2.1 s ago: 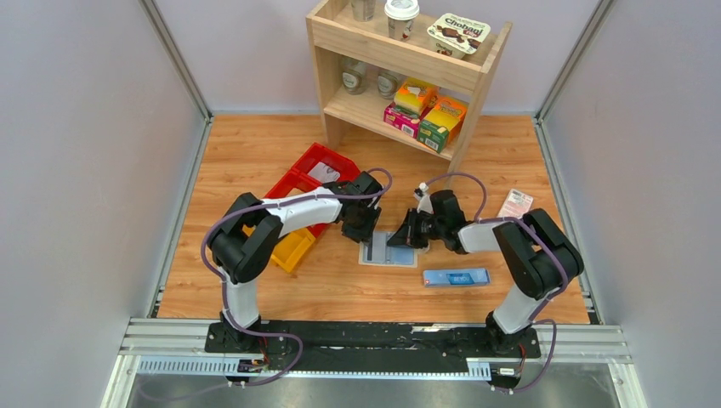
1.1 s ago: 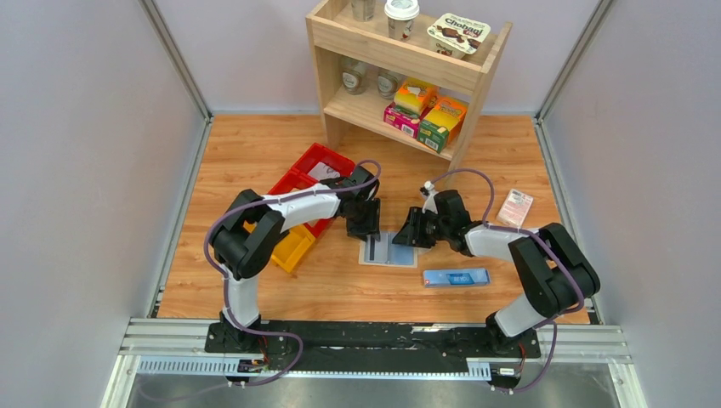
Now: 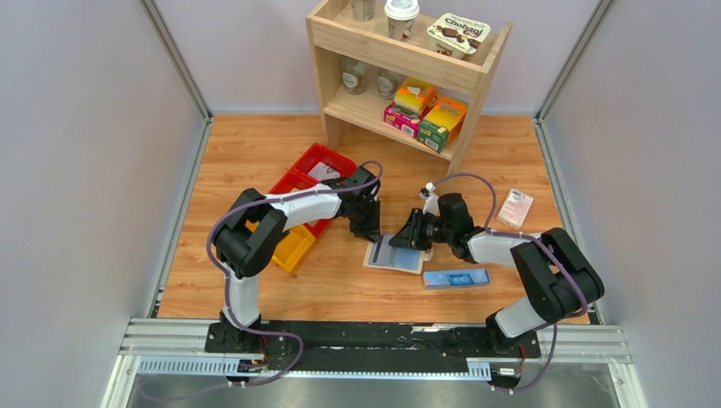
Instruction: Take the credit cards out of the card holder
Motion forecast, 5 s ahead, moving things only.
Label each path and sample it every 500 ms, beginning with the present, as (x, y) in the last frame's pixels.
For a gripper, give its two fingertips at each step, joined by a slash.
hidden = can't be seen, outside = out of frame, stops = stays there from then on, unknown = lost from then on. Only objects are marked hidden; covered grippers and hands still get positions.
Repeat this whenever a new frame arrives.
robot's left gripper: (376, 241)/(382, 241) (374, 241)/(377, 241) (372, 239)/(374, 239) (373, 239)/(374, 239) (372, 240)/(374, 239) (371, 241)/(373, 241) (370, 242)/(371, 242) (369, 242)/(371, 242) (369, 242)/(370, 242) (365, 238)/(372, 238) (387, 229)/(390, 230)
robot's right gripper: (389, 242)/(391, 243) (386, 248)/(389, 249) (383, 235)/(386, 237) (381, 236)/(382, 237) (375, 235)/(379, 238) (376, 238)/(378, 240) (382, 239)/(383, 240) (392, 239)/(393, 239) (402, 242)/(402, 242) stops

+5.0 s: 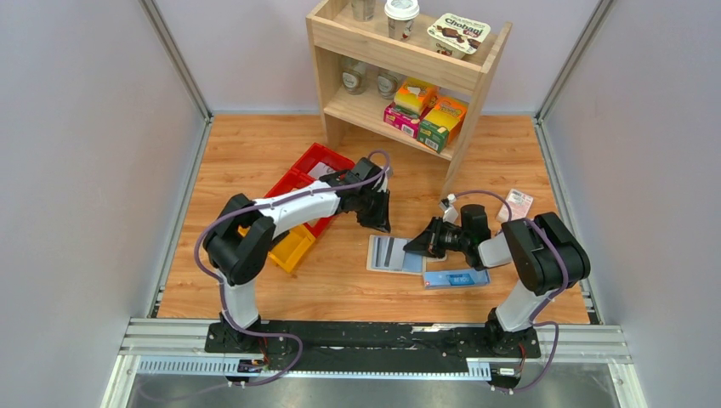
grey credit card with black stripe: (394, 254) (394, 254) (395, 254) (406, 253) (415, 238) (405, 217) (382, 204) (371, 197) (360, 184) (330, 174) (325, 174)
robot's left gripper: (387, 231)/(391, 231) (385, 246)/(388, 246) (387, 247)/(389, 247) (386, 246)/(388, 247) (379, 238)/(388, 239) (354, 181)/(368, 172) (363, 190)/(375, 178) (369, 189)/(375, 183) (359, 175)/(359, 175) (323, 168)/(323, 168) (318, 163)/(319, 162)
robot's right gripper: (405, 247)/(405, 247) (403, 242)/(404, 243) (399, 243)/(402, 245) (409, 242)/(409, 242) (422, 225)/(422, 225) (407, 214)/(407, 214) (380, 203)/(380, 203) (373, 197)/(373, 197) (370, 196)/(395, 180) (395, 206)/(426, 198) (397, 215)/(427, 209)

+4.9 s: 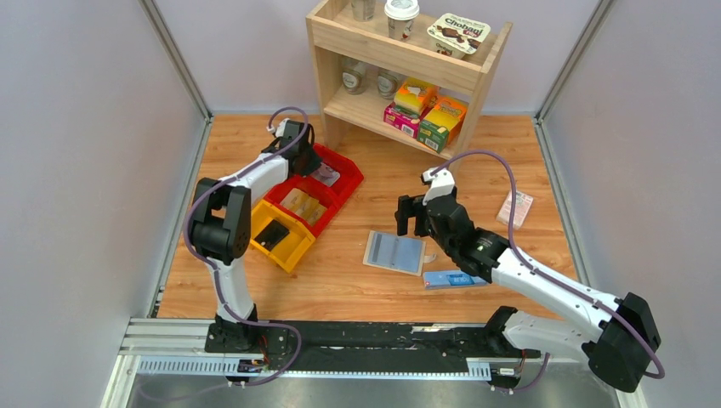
robot's left gripper: (318, 164)/(318, 164) (310, 166)/(319, 159) (302, 151)/(314, 145) (312, 204)/(327, 203) (319, 215)/(334, 215) (339, 220)/(352, 220) (374, 234)/(379, 235) (372, 243)/(376, 244) (371, 243)/(375, 244) (376, 230)/(381, 230) (380, 241)/(384, 241)
robot's right gripper: (397, 214)/(428, 208) (391, 228)/(421, 220) (377, 244)/(404, 235) (371, 256)/(397, 246) (375, 255)/(397, 246) (389, 245)/(396, 243) (390, 244)/(397, 242) (402, 243)/(412, 241) (433, 244)/(452, 246) (403, 228)/(417, 229) (394, 242)/(403, 244)

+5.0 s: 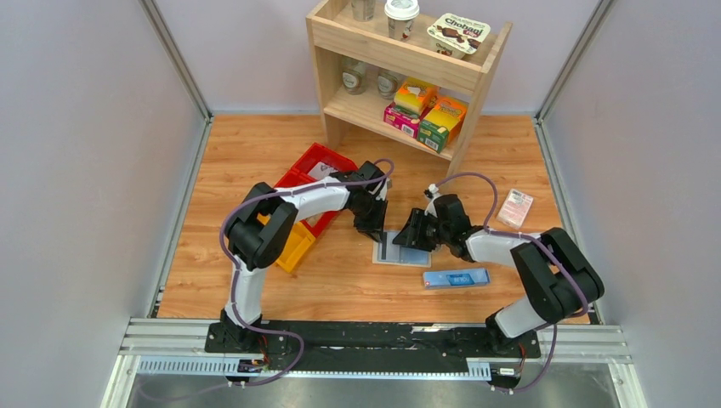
grey credit card with black stripe: (390, 247) (388, 247) (387, 246) (386, 247) (385, 247) (386, 247) (392, 247) (402, 249) (418, 245) (416, 226) (398, 209)
robot's left gripper: (380, 241)/(384, 241) (379, 240)/(383, 241) (377, 240)/(380, 241) (376, 241)/(379, 241) (375, 241)/(378, 241) (375, 241)/(378, 241) (375, 241)/(377, 241) (375, 241)/(377, 241) (374, 240)/(379, 241) (366, 202)/(383, 202) (356, 186)/(376, 175)
robot's right gripper: (394, 242)/(402, 244) (390, 240)/(396, 242) (390, 238)/(393, 240) (387, 241)/(390, 243) (377, 237)/(381, 240) (381, 239)/(384, 241) (389, 238)/(390, 239) (401, 241)/(401, 241) (417, 241)/(417, 241) (418, 221)/(418, 221) (396, 209)/(396, 209)

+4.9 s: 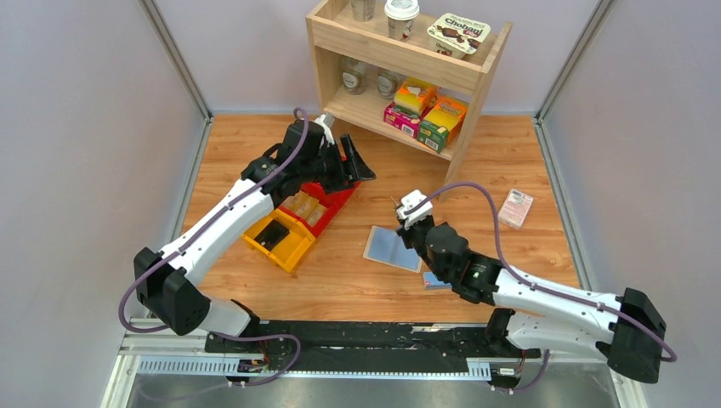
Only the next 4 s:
grey credit card with black stripe: (400, 210) (379, 205) (375, 204) (352, 190) (330, 177) (325, 173) stops
robot's left gripper: (353, 184)/(373, 174) (365, 196)/(382, 184) (374, 195)/(374, 195) (355, 183)/(355, 183) (324, 166)/(324, 166) (319, 157)/(319, 157) (313, 165)/(320, 159) (282, 151)/(301, 137) (194, 195)/(225, 180)
robot's right gripper: (399, 211)/(399, 211) (378, 206)/(378, 206) (372, 204)/(372, 204) (369, 211)/(398, 193) (419, 193)/(455, 190) (440, 196)/(477, 197) (447, 198)/(484, 199) (467, 198)/(506, 203) (497, 202)/(537, 213)

